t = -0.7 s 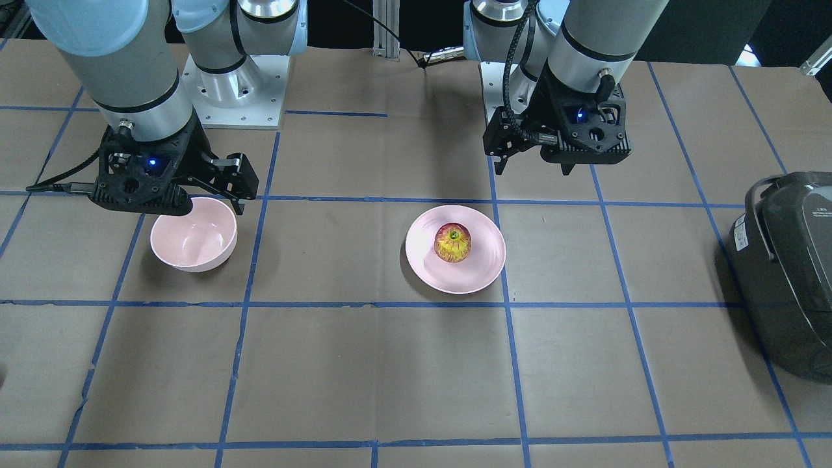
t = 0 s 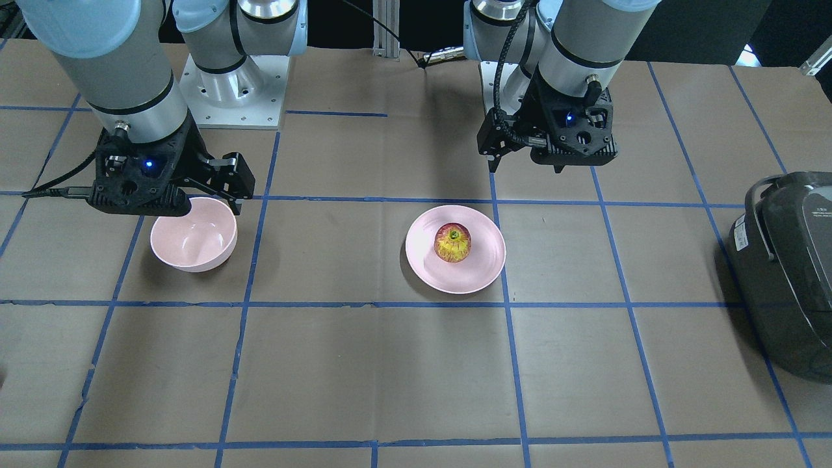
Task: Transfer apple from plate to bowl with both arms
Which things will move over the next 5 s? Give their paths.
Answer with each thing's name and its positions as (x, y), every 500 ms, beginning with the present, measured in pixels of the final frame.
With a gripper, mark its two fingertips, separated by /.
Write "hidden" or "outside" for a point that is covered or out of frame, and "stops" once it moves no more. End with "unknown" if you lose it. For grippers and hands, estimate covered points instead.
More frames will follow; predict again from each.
red-yellow apple: (452, 242) (452, 242) (452, 241) (452, 239) (452, 237) (452, 219) (452, 207) (440, 206) (417, 210) (393, 214) (344, 230)
pink bowl: (194, 234) (194, 234) (194, 234) (194, 234) (194, 234) (219, 237) (269, 242) (298, 242) (304, 246) (309, 250) (309, 250)
robot's left gripper: (553, 169)/(494, 168) (527, 182)/(475, 183) (487, 236)/(441, 238) (471, 249)/(429, 249) (468, 243)/(435, 243) (475, 211)/(436, 212) (474, 204)/(434, 207) (472, 203)/(432, 206) (468, 203)/(428, 206) (414, 211)/(377, 218) (344, 229)/(308, 238)
robot's right gripper: (236, 210)/(169, 207) (217, 216)/(149, 214) (169, 245)/(112, 245) (176, 249)/(130, 249) (175, 239)/(148, 238) (169, 241)/(167, 240) (228, 243)/(226, 243) (275, 243)/(273, 242) (286, 251)/(262, 249) (243, 253)/(184, 247) (209, 217)/(141, 209)

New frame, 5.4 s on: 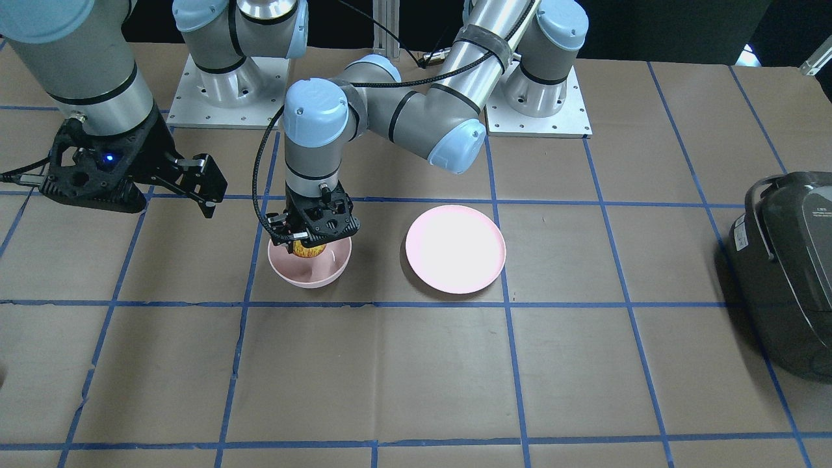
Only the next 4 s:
robot's left gripper: (325, 239)/(291, 249) (330, 239)/(289, 252) (355, 220)/(307, 232) (456, 184)/(402, 190) (542, 162)/(483, 163) (555, 158)/(494, 159) stops
robot's right gripper: (209, 213)/(143, 205) (199, 214)/(133, 204) (197, 213)/(131, 203) (193, 213)/(126, 203) (189, 183)/(120, 170) (190, 174)/(122, 161) (195, 174)/(126, 162) (199, 184)/(131, 173) (216, 179)/(148, 174)

